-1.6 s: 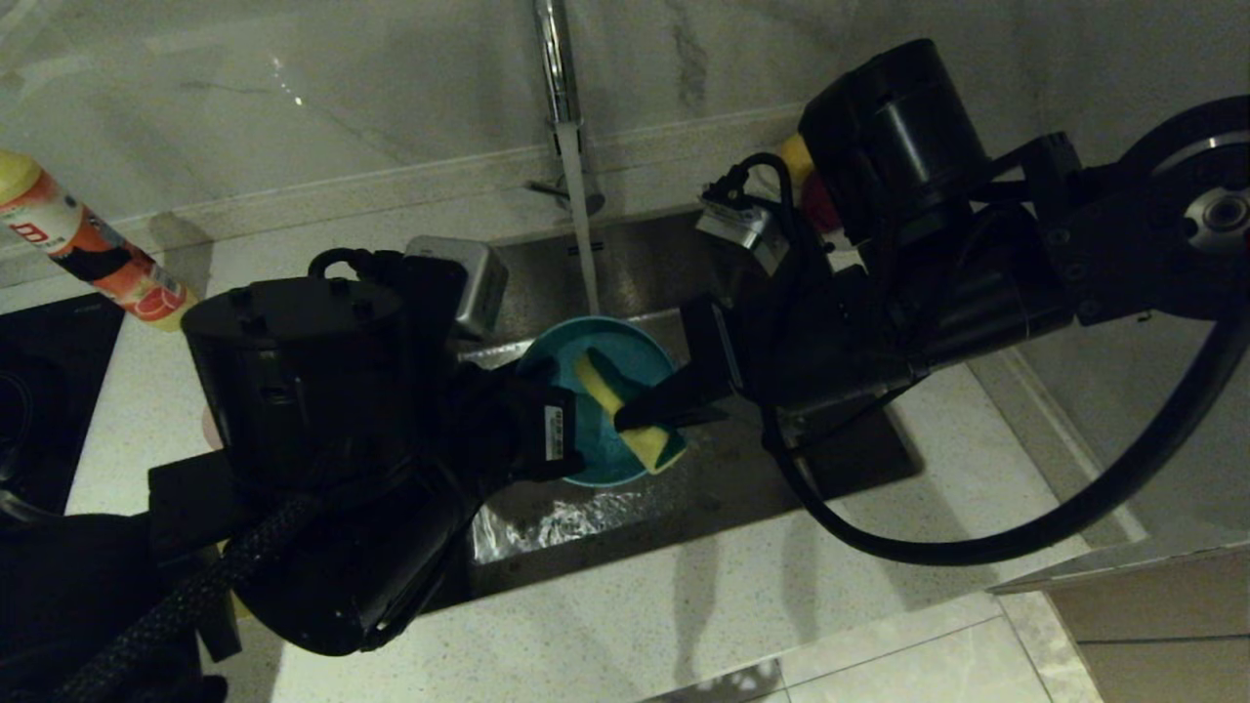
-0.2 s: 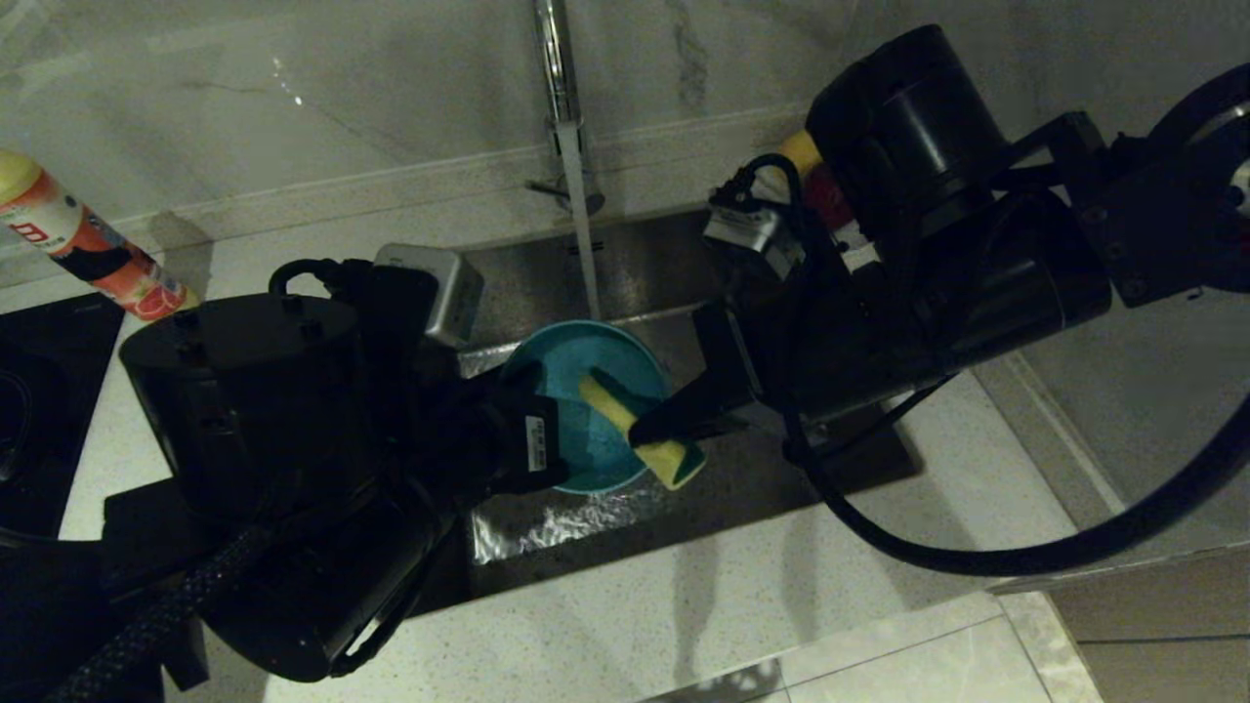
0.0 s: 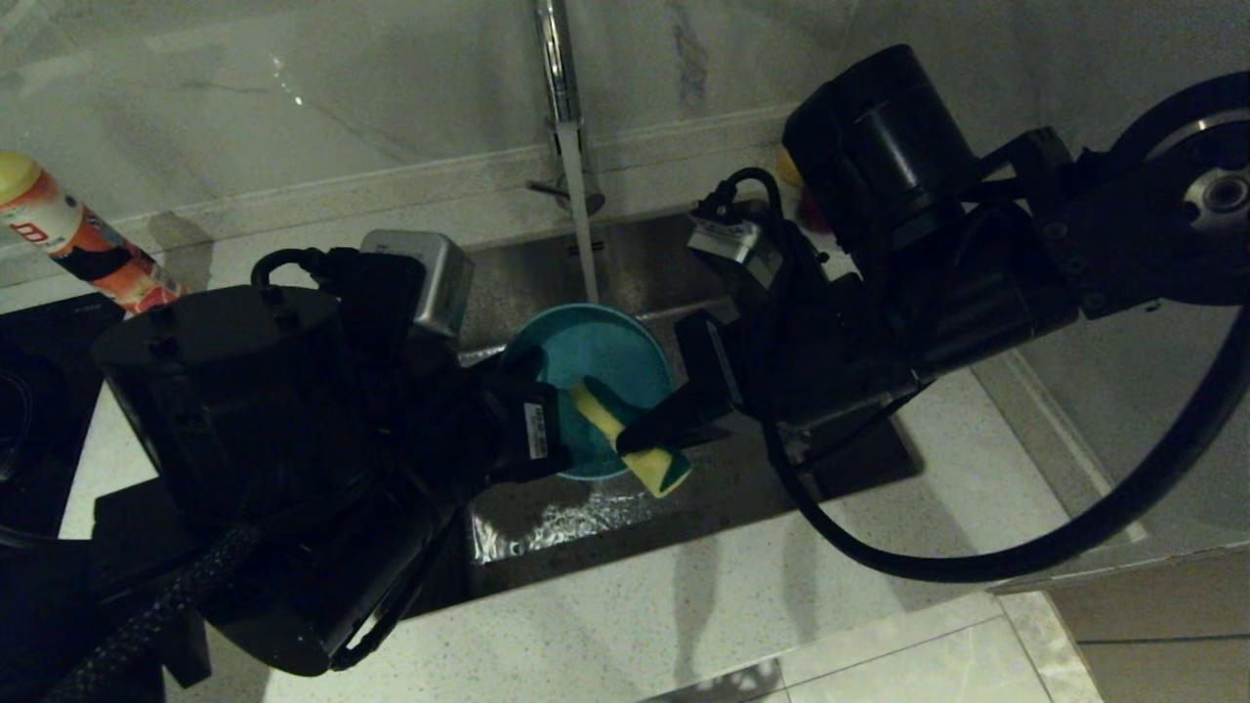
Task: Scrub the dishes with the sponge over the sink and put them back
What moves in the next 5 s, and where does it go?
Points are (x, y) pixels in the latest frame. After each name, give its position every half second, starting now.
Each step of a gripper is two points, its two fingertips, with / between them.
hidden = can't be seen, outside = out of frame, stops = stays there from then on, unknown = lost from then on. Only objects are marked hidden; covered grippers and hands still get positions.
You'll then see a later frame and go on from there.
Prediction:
teal bowl: (588, 391) (588, 395) (588, 399) (587, 397) (582, 382) (576, 366) (577, 365) (578, 365) (575, 375) (563, 375) (558, 373)
yellow and green sponge: (631, 435) (623, 413) (615, 392) (619, 380) (616, 394) (613, 409) (613, 399) (612, 388) (618, 373) (650, 357) (728, 328)
robot's left gripper: (526, 356)/(530, 356) (529, 353)/(533, 354) (530, 359)/(535, 359) (529, 362)/(534, 363) (519, 342)/(524, 343) (518, 333)/(522, 333) (517, 305)/(522, 305) (516, 318)/(521, 319) (513, 335)/(518, 336) (501, 333)/(506, 334) (488, 330)/(492, 330)
robot's right gripper: (624, 454)/(626, 454) (593, 462)/(595, 462) (605, 419)/(608, 419) (619, 391)/(621, 392) (659, 416)/(661, 416) (612, 431)/(614, 432) (594, 439)/(597, 439) (597, 411)/(599, 412) (610, 380)/(612, 381) (633, 376)/(635, 377) (692, 358)/(694, 359)

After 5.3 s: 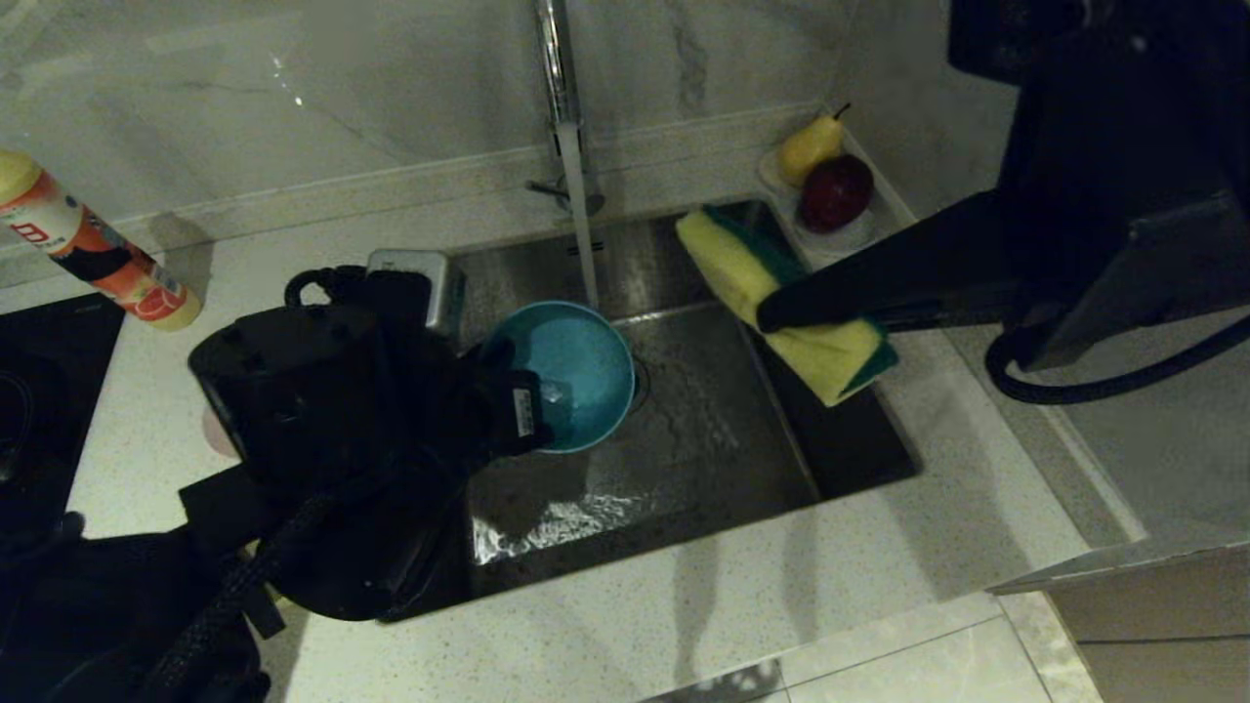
teal bowl: (559, 377) (567, 357) (575, 337) (582, 338) (576, 338) (551, 325) (498, 244) (456, 165) (411, 83) (366, 20) (320, 0)
yellow and green sponge: (785, 305) (823, 321) (860, 338) (874, 349) (879, 350) (884, 355) (898, 382) (897, 385) (889, 385) (875, 383) (859, 383)
robot's left gripper: (499, 348)/(503, 348) (520, 372)/(524, 372) (525, 351)/(528, 350) (538, 352)/(541, 350) (530, 355)/(532, 354) (507, 345)/(511, 344) (448, 272)/(452, 270) (401, 172)/(405, 171) (340, 56)/(345, 55) outside outside
robot's right gripper: (765, 329)/(766, 331) (852, 349)/(853, 351) (849, 361)/(850, 362) (860, 371)/(861, 373) (862, 372)/(863, 373) (867, 375)/(868, 377) (886, 404)/(887, 405) (881, 407)/(882, 409) (869, 405)/(870, 406) (860, 408)/(861, 409) (843, 404)/(844, 406)

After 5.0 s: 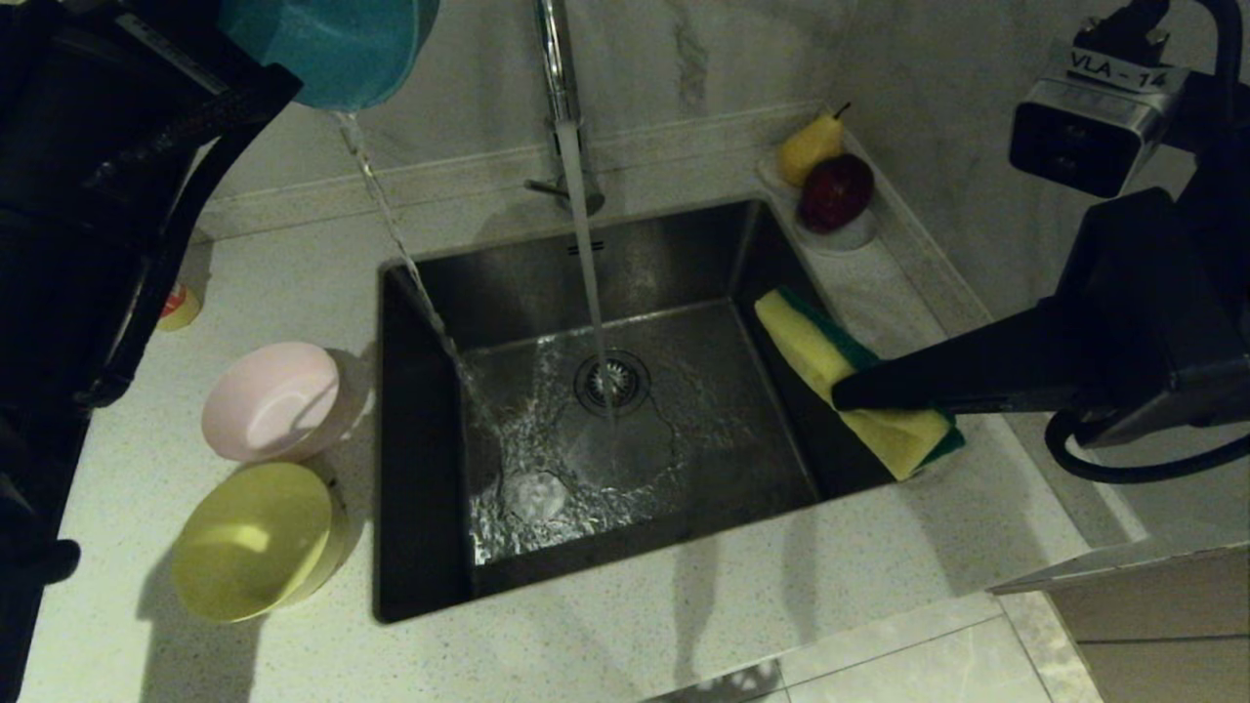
teal bowl: (320, 0) (377, 114) (368, 278) (217, 300) hidden hidden (0, 457) (0, 438) (0, 409) (0, 399) (0, 398)
yellow and green sponge: (859, 383) (874, 375) (907, 374) (922, 396) (922, 407) (916, 410) (919, 410) (925, 413) (921, 421) (918, 429) (915, 436)
robot's left gripper: outside (317, 94)/(322, 93) (341, 309)/(345, 309) (157, 339)/(161, 337) outside outside outside outside outside outside outside
robot's right gripper: (843, 404)/(844, 406) (857, 399)/(858, 400) (895, 387)/(896, 388) (917, 410)/(918, 411) (907, 432)/(908, 433) (903, 431)/(904, 432) (907, 432)/(908, 433) (914, 435)/(914, 436) (909, 441)/(910, 442) (901, 457)/(902, 458) (903, 456)/(904, 457)

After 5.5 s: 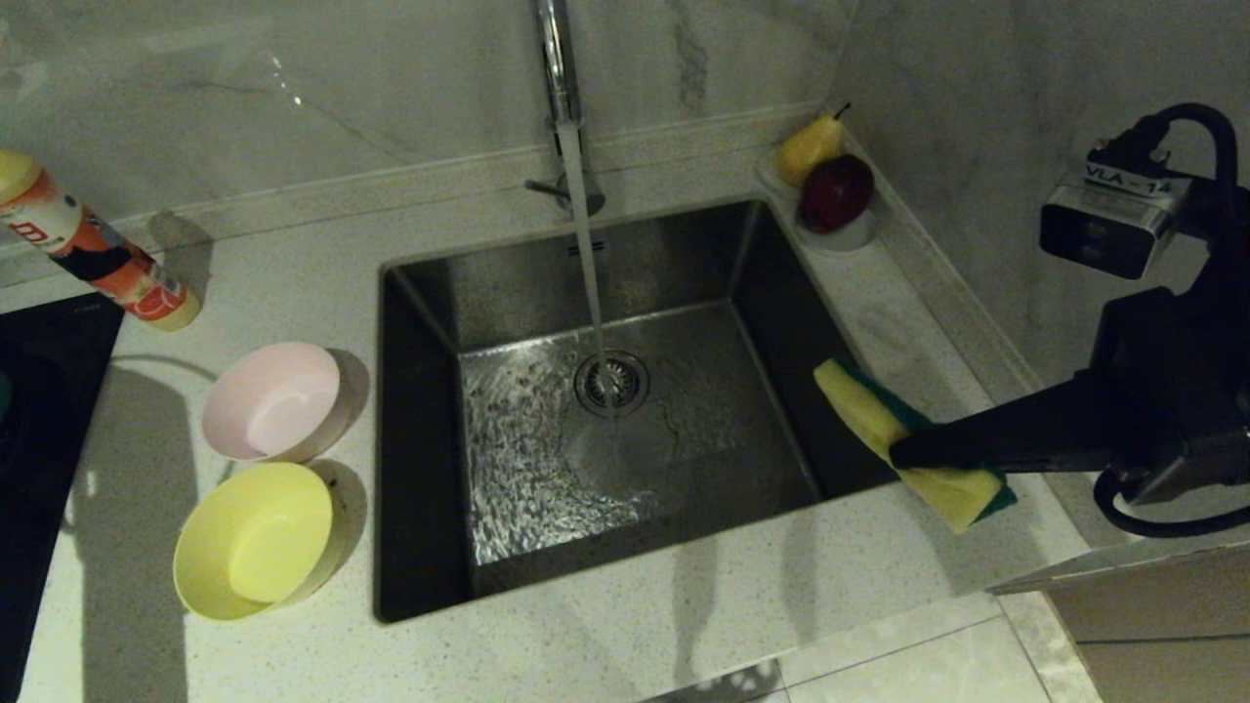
pink bowl: (277, 402) (277, 402) (277, 402) (277, 402) (277, 402) (277, 402) (277, 402) (277, 402) (276, 400) (268, 382) (220, 291)
yellow and green sponge: (912, 443) (916, 442) (926, 446) (936, 449) (935, 448) (928, 445) (929, 443) (936, 442) (948, 443) stops
robot's left gripper: outside outside outside (9, 353)/(10, 352) (98, 409)/(167, 369) (132, 428)/(226, 377) (151, 438)/(256, 386) (162, 447)/(268, 394) (191, 442)/(256, 409) (224, 422)/(225, 421) (178, 357)/(180, 357)
robot's right gripper: (901, 463)/(902, 464) (902, 463)/(903, 464) (911, 466)/(912, 467) (927, 470)/(928, 471) (925, 470)/(926, 471) (914, 462)/(915, 463) (916, 464)/(917, 464) (924, 461)/(925, 462) (938, 461)/(939, 462) stops

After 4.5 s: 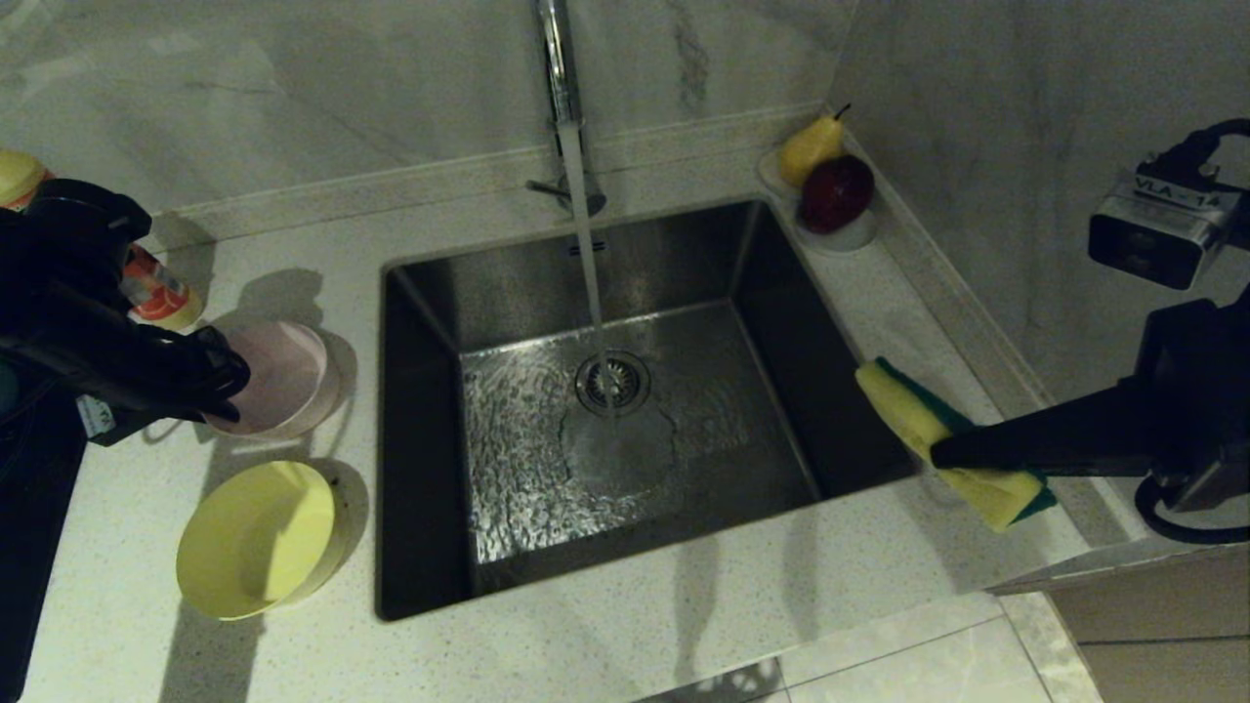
pink bowl: (268, 381) (216, 284) (237, 235) (365, 255) (493, 276) (567, 309) (571, 319) (577, 324) (568, 327) (524, 307) (458, 234)
yellow and green sponge: (953, 443) (953, 448) (955, 455) (960, 465) (965, 476) (974, 480) (969, 479) (969, 480) stops
robot's left gripper: (223, 421)/(224, 421) (174, 348)/(175, 348) (165, 232)/(165, 231) (328, 233)/(329, 232) (450, 301)/(451, 301) (513, 339)/(514, 338) (517, 347)/(518, 346) (523, 352)/(524, 351) (525, 366)/(526, 365) (459, 326)/(460, 325) (404, 267)/(406, 266)
robot's right gripper: (943, 463)/(944, 464) (941, 464)/(942, 465) (939, 480)/(940, 481) (941, 492)/(942, 493) (953, 499)/(954, 499) (963, 503)/(964, 504) (958, 498)/(959, 499) (957, 500)/(958, 501) (958, 501)/(958, 501) (964, 506)/(965, 506) (962, 510)/(962, 511)

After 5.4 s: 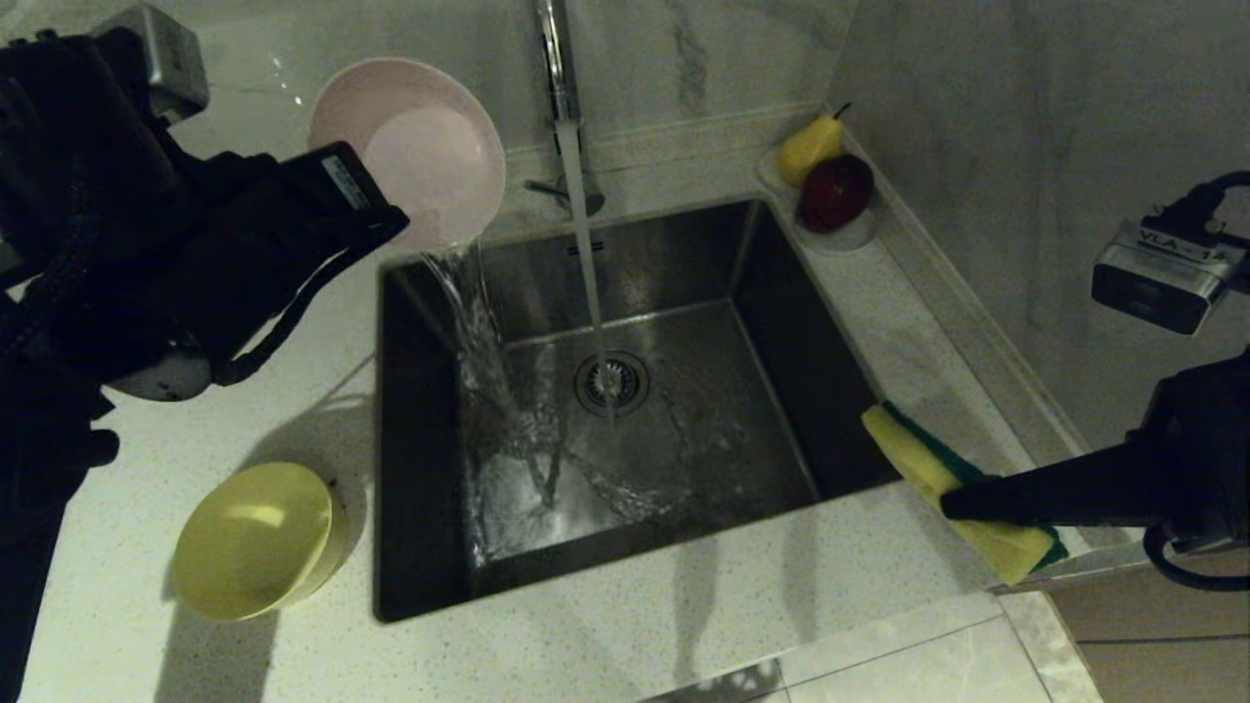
pink bowl: (406, 156) (382, 95) (346, 62) (395, 172) (458, 274) (531, 350) (597, 360) (615, 354) (620, 364) (613, 396) (619, 404)
yellow and green sponge: (963, 492) (955, 498) (955, 500) (966, 493) (943, 457) (878, 424) (745, 412) (658, 416) (638, 413) (650, 378) (654, 365)
robot's left gripper: (351, 175)/(352, 175) (326, 112)/(328, 111) (293, 68)/(294, 68) (342, 169)/(343, 169) (375, 297)/(376, 296) (490, 373)/(491, 372) (541, 348)/(543, 348) (550, 354)/(552, 354) (551, 354)/(553, 354) (549, 388)/(550, 388) (555, 391)/(556, 391)
robot's right gripper: (952, 513)/(952, 513) (945, 518)/(946, 519) (945, 520)/(946, 521) (954, 514)/(955, 515) (955, 473)/(955, 473) (862, 448)/(863, 449) (721, 443)/(723, 444) (638, 447)/(640, 447) (629, 432)/(631, 432) (638, 385)/(640, 385) (644, 371)/(646, 372)

